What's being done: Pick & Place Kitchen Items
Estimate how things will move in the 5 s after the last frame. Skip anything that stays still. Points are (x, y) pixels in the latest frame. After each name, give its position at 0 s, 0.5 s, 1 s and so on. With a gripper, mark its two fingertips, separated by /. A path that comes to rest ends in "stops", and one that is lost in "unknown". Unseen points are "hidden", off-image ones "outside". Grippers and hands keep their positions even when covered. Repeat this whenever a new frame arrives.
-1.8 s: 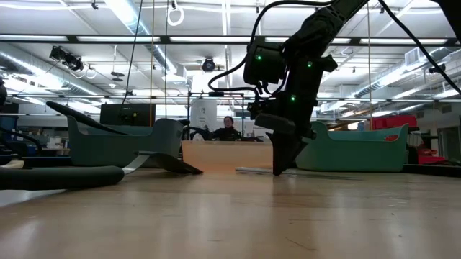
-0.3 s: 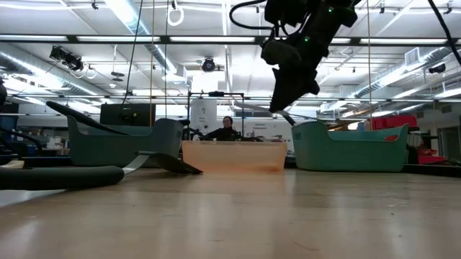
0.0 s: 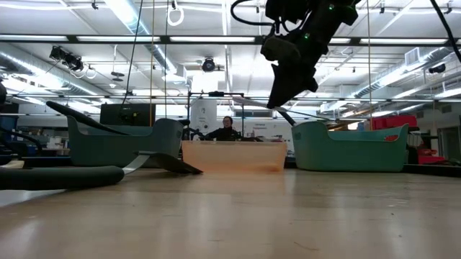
knife with light handle: (281, 109) (270, 80) (261, 47) (256, 43) (256, 49) (252, 66) (239, 98) (233, 122) (230, 137) (231, 143) (232, 146)
robot's right gripper: (270, 107)/(272, 108) (257, 77)/(258, 78) (249, 40)/(250, 41) (245, 35)/(246, 36) (246, 36)/(247, 37) (247, 59)/(248, 60) (236, 95)/(237, 95) (231, 121)/(232, 121) (231, 137)/(232, 137) (232, 142)/(233, 142) (232, 142)/(233, 142)

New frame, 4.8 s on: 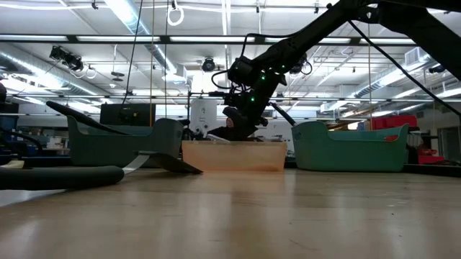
knife with light handle: (232, 145) (233, 149) (233, 153) (234, 161) hidden hidden hidden hidden hidden hidden hidden
robot's right gripper: (232, 142)/(233, 142) (232, 142)/(233, 142) (229, 141)/(232, 141) (228, 141)/(233, 141) (227, 123)/(230, 124) (223, 85)/(224, 86) (216, 70)/(217, 71) (210, 62)/(210, 62) (221, 29)/(221, 29) outside outside

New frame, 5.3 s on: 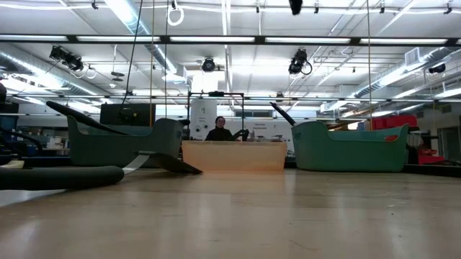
robot's left gripper: outside outside outside outside outside outside (112, 17)/(112, 16) (111, 13)/(111, 13) (115, 11)/(115, 11) (116, 12)/(115, 11) (110, 0)/outside

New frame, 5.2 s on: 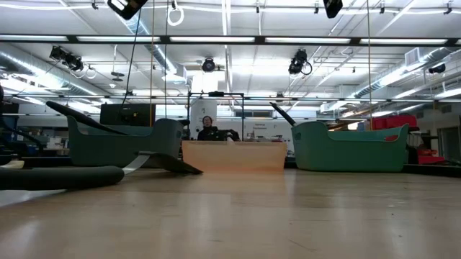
robot's left gripper: outside outside outside outside outside outside (115, 14)/outside (119, 14)/outside (134, 21)/outside (135, 50)/(52, 41) (130, 57)/(43, 48)
robot's right gripper: outside outside outside outside outside (308, 6)/(308, 6) stops

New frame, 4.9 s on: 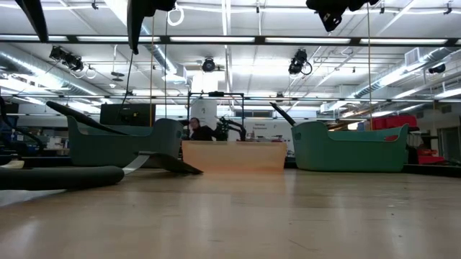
black slotted spatula: (101, 172) (101, 172) (101, 172) (101, 172) (101, 172) (101, 172) (101, 172) (101, 172) (101, 172) (96, 172) (90, 172)
robot's left gripper: (133, 50)/(49, 41) (111, 94)/(25, 95) (107, 111)/(19, 113) (131, 116)/(53, 117) (135, 148)/(57, 152) (122, 157)/(43, 158) (120, 157)/(40, 158) (123, 173)/(42, 175) (118, 180)/(40, 182) (109, 180)/(54, 182) (103, 180)/(63, 181)

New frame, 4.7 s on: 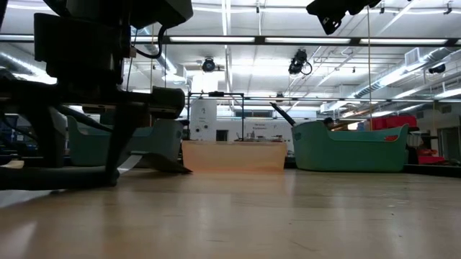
black slotted spatula: (94, 172) (87, 172) (84, 173) (84, 173) (90, 167) (101, 150) (111, 118) (122, 86) (124, 72) (122, 64) (120, 56)
robot's left gripper: (106, 180)/(58, 182) (102, 180)/(64, 181) (100, 180)/(67, 181) (100, 180)/(71, 181) (101, 180)/(72, 181) (114, 157)/(86, 158) (113, 140)/(85, 139) (136, 90)/(108, 87) (135, 78)/(108, 74) (144, 47)/(123, 42) (158, 15)/(144, 10)
robot's right gripper: (308, 10)/(307, 10) (308, 10)/(307, 10) (308, 10)/(307, 10) (308, 10)/(307, 10) (308, 10)/(307, 10) (308, 10)/(307, 10) (308, 10)/(307, 10) (307, 10)/(307, 10) (307, 10)/(307, 10) (306, 6)/(305, 6) (303, 2)/(303, 2)

